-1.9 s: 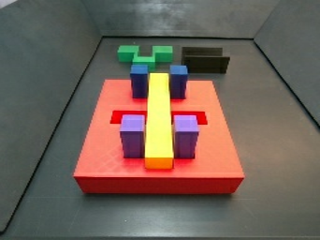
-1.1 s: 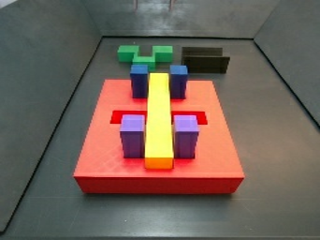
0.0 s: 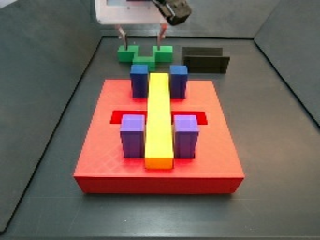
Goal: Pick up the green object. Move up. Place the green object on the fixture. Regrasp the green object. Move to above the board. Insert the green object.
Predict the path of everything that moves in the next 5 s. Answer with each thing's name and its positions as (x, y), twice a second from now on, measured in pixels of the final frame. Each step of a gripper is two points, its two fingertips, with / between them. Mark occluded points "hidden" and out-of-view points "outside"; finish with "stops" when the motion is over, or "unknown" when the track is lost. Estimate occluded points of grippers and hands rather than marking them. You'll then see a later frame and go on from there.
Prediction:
green arch-shaped block: (145, 57) (145, 57) (144, 57) (141, 57) (139, 58) (140, 58) (142, 58) (141, 43) (154, 33) (177, 13) (188, 3)
gripper: (157, 48)/(127, 49) (155, 60)/(127, 61) (154, 65)/(126, 66) (148, 66)/(131, 67) (145, 66)/(133, 67) (147, 66)/(134, 67) (147, 67)/(134, 68) (147, 51)/(133, 51) (159, 42)/(144, 43) (185, 17)/(169, 19) (199, 4)/(182, 4)

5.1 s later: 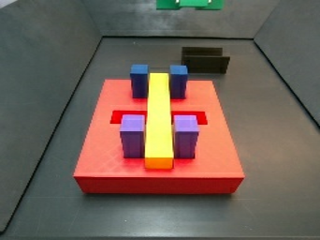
green arch-shaped block: (190, 2) (202, 1) (213, 1) (211, 15) (209, 29) (207, 41) (207, 41) (209, 42) (212, 43) (210, 48) (208, 50)
gripper: (202, 1)/(185, 1) outside outside (227, 1)/outside (224, 20)/(208, 18) (220, 39)/(206, 36) (219, 38)/(204, 36) (220, 36)/(205, 35) (224, 40)/(209, 39) (221, 48)/(207, 47) (219, 49)/(205, 49)

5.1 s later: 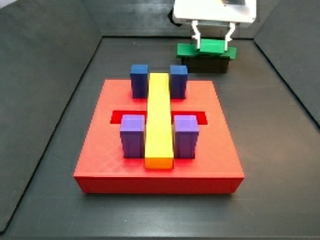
gripper: (219, 50)/(204, 49) (225, 50)/(193, 49) (226, 50)/(194, 49) (230, 34)/(197, 33) (229, 12)/(194, 9) (225, 15)/(189, 13) (233, 17)/(197, 14) (236, 27)/(201, 22) (245, 37)/(209, 39) (247, 32)/(211, 36) (237, 27)/(202, 27)

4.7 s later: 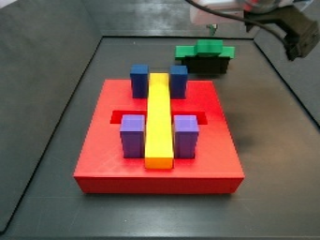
gripper: (247, 29)/(212, 32) (232, 23)/(197, 23) (237, 32)/(204, 32) (240, 30)/(207, 28) (228, 33)/(196, 31) (229, 41)/(197, 39) (226, 50)/(195, 47) (225, 51)/(195, 47) (224, 47)/(194, 43) (222, 52)/(192, 48) (216, 49)/(197, 47)

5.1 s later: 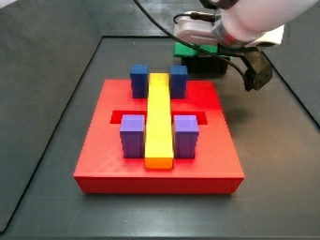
green arch-shaped block: (205, 50) (205, 48) (207, 47) (207, 48) hidden hidden hidden hidden hidden hidden (166, 18)
gripper: (214, 49)/(200, 47) (214, 49)/(200, 47) (217, 47)/(203, 46) (217, 48)/(203, 46) outside outside outside outside outside outside outside

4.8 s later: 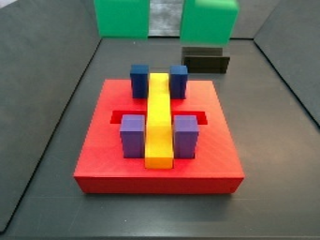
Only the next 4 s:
green arch-shaped block: (166, 6) (167, 36) (166, 60) (165, 74) (163, 81) (162, 87) (160, 93) stops
gripper: outside (182, 17)/(151, 17) (183, 48)/(155, 50) (181, 62)/(155, 63) (166, 66)/(141, 66) (172, 73)/(147, 74) (171, 80)/(147, 81) stops

